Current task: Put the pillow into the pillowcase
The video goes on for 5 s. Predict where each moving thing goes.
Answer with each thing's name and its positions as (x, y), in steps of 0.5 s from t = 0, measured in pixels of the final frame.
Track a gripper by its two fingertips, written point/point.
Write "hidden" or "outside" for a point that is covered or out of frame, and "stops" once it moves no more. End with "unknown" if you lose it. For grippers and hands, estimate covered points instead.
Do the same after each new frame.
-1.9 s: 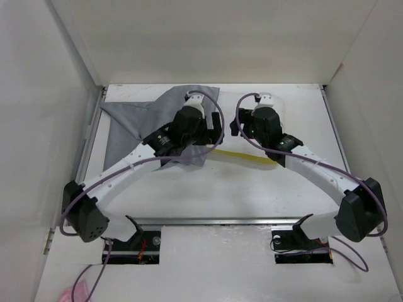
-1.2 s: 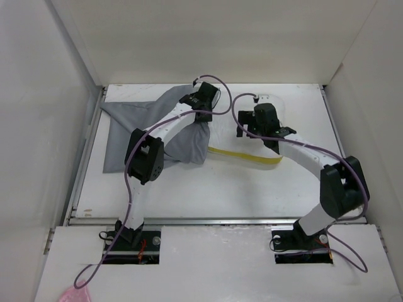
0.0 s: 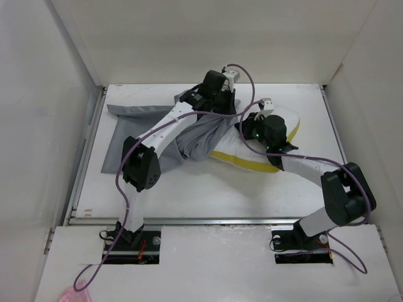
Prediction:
white pillow with yellow edge: (247, 133) (244, 142) (246, 143) (247, 139) (247, 135) (246, 134) (245, 134) (243, 133) (234, 131) (211, 144) (223, 147)
grey pillowcase: (166, 132) (178, 132) (178, 136) (179, 128) (181, 115) (178, 114) (176, 113) (174, 117) (163, 136) (156, 159) (161, 171)
robot's left gripper: (235, 113)/(236, 114) (235, 122)/(255, 129) (198, 144)/(221, 146) (187, 167)/(208, 164) (166, 123)/(187, 121) (180, 156)/(201, 156) (191, 143)/(208, 143) (198, 144)/(199, 144) (226, 146)/(227, 147) (225, 162)/(233, 165) (216, 142)/(239, 149)
robot's right gripper: (235, 124)/(235, 124) (233, 128)/(244, 129) (235, 138)/(256, 138) (239, 153)/(260, 150) (226, 154)/(244, 143) (227, 145)/(229, 144) (224, 142)/(224, 142) (222, 138)/(222, 138) (219, 118)/(219, 118) (211, 130)/(214, 130) (223, 141)/(242, 143)

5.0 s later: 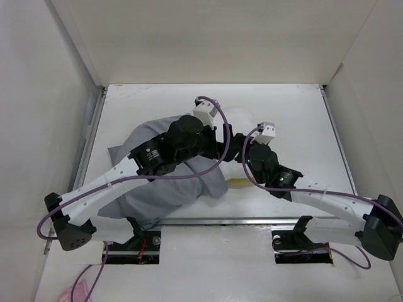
white pillow with yellow edge: (224, 147) (225, 148) (225, 148) (225, 148) (225, 148) (223, 148) (220, 148) (214, 153) (220, 158) (220, 156) (217, 134)
grey pillowcase: (161, 172) (161, 171) (161, 171) (161, 171) (161, 171) (162, 170) (165, 165) (164, 161) (164, 166) (166, 162) (171, 134)
robot's left gripper: (216, 141)/(240, 148) (215, 128)/(237, 128) (200, 118)/(219, 115) (181, 104)/(200, 100) (187, 119)/(189, 119) (193, 110)/(194, 110) (232, 102)/(233, 102) (250, 100)/(252, 100) (232, 106)/(255, 112) (174, 168)/(196, 163) (173, 140)/(194, 135)
robot's right gripper: (225, 141)/(243, 143) (236, 137)/(257, 139) (242, 125)/(261, 126) (241, 111)/(261, 112) (234, 113)/(253, 114) (230, 122)/(230, 122) (221, 116)/(221, 116) (224, 121)/(224, 121) (245, 121)/(256, 130) (258, 134)/(274, 143) (252, 144)/(268, 149)

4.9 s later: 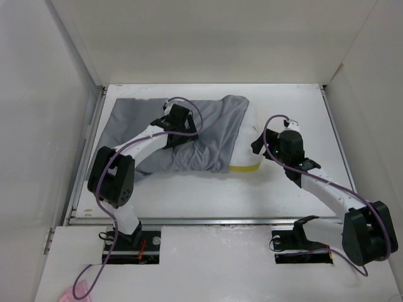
white pillow with yellow edge: (217, 135) (213, 121) (213, 121) hidden hidden hidden hidden hidden hidden hidden hidden
grey pillowcase: (171, 135) (166, 119) (166, 119) (165, 121) (164, 123) (166, 124) (169, 126) stops
robot's left gripper: (173, 144)/(194, 138) (199, 130)/(221, 132) (212, 151)/(226, 152) (221, 148)/(221, 148) (245, 153)/(245, 153) (242, 152)/(254, 157) (229, 131)/(250, 138) (223, 111)/(240, 115) (232, 115)/(233, 115) (234, 114)/(235, 114) (247, 109)/(248, 110)
robot's right gripper: (252, 144)/(269, 149) (244, 140)/(256, 144) (246, 141)/(246, 141) (246, 139)/(246, 139) (216, 138)/(216, 138) (218, 136)/(221, 138) (252, 128)/(265, 137) (250, 129)/(262, 136) (237, 126)/(246, 133) (234, 123)/(235, 125) (223, 115)/(223, 115)

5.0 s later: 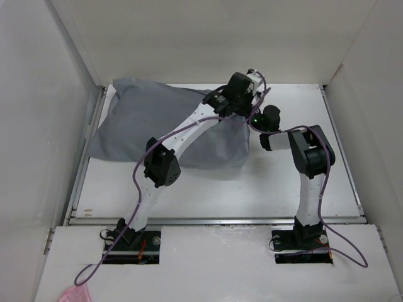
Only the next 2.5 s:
grey pillowcase: (171, 125) (169, 126) (169, 128) (169, 128) (185, 125) (187, 125)
robot's left gripper: (247, 109)/(248, 110) (244, 101)/(255, 106) (227, 80)/(251, 88) (160, 113)/(183, 109) (139, 114)/(162, 105) (135, 115)/(157, 105)
robot's right gripper: (223, 115)/(223, 115) (218, 115)/(223, 118) (255, 112)/(266, 119) (238, 120)/(249, 123) (253, 114)/(254, 114) (264, 93)/(282, 100)

